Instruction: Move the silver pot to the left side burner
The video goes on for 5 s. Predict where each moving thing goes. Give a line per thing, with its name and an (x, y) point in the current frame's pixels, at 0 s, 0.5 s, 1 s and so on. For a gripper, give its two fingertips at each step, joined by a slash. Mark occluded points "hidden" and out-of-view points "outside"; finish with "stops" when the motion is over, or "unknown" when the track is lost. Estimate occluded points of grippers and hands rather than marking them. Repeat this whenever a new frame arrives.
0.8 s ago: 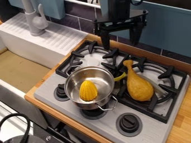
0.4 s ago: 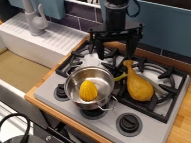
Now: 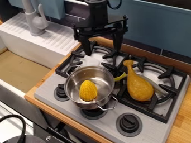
silver pot: (90, 88) (90, 88) (90, 88) (90, 88) (90, 88) (89, 86) (85, 78) (82, 71) (76, 62) (78, 56) (83, 56)
yellow toy corn: (88, 91) (88, 91) (88, 91) (88, 91) (88, 91) (88, 89) (84, 82) (81, 75) (75, 66) (77, 59) (82, 59)
black robot gripper: (89, 56)/(117, 51) (95, 65)/(120, 58) (102, 75)/(124, 64) (104, 81)/(123, 67) (103, 83)/(117, 69) (104, 78)/(111, 70) (100, 69)/(105, 63) (96, 59)/(100, 55) (89, 50)/(92, 48) (91, 46)/(94, 44) (96, 46)/(99, 43)

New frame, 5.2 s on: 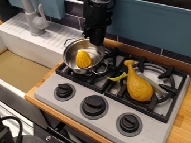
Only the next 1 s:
silver pot: (84, 56) (84, 56) (89, 54)
yellow toy corn: (84, 59) (83, 59) (86, 53)
black robot gripper: (98, 46)/(101, 44) (98, 46)/(101, 44) (101, 50)/(106, 48)

